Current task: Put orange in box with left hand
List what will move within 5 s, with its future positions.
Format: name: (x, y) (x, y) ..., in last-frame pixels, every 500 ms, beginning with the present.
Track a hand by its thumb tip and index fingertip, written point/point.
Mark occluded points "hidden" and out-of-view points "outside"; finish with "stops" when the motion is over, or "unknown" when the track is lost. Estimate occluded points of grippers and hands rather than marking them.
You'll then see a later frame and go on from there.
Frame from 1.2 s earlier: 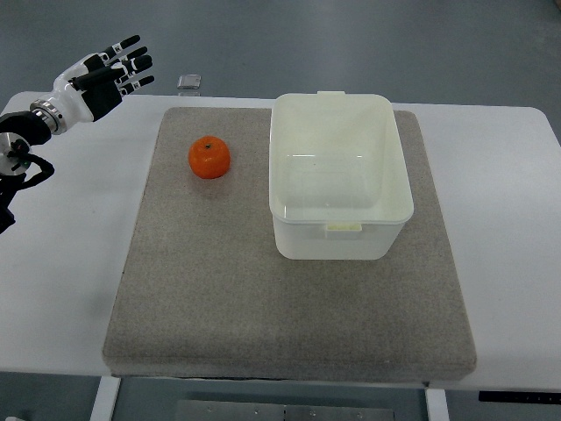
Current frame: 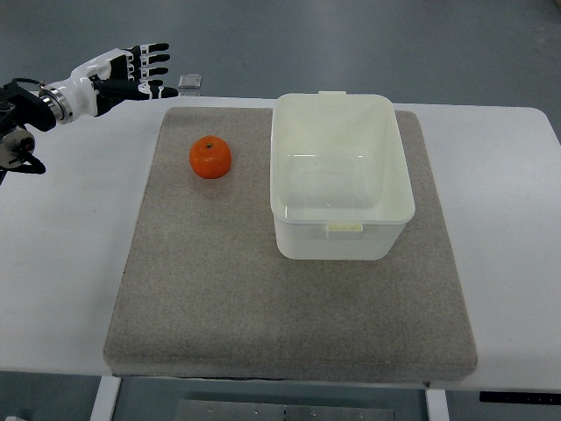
orange fruit: (210, 158) (210, 158) (210, 158) (209, 160) (208, 161) (203, 139) (193, 86) (227, 73) (311, 120) (332, 172) (341, 178)
left robot hand: (177, 92)/(167, 46) (189, 147)/(205, 93) (197, 180)/(227, 124) (199, 182)/(228, 134) (202, 184)/(228, 144) (200, 164)/(225, 126) (192, 114)/(216, 71) (223, 104)/(253, 60) (299, 150)/(343, 112) (316, 197)/(360, 168) (326, 198)/(374, 167)

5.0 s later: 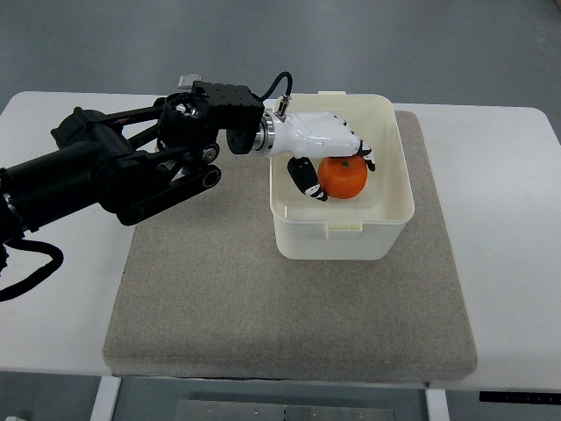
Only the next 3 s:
orange fruit: (342, 175) (310, 230) stops
left robot hand: (326, 199)/(373, 169) (328, 179)/(387, 107) (304, 96)/(328, 1) (218, 67)/(209, 8) (163, 70)/(153, 36) (158, 75)/(148, 47) (162, 78)/(151, 51)

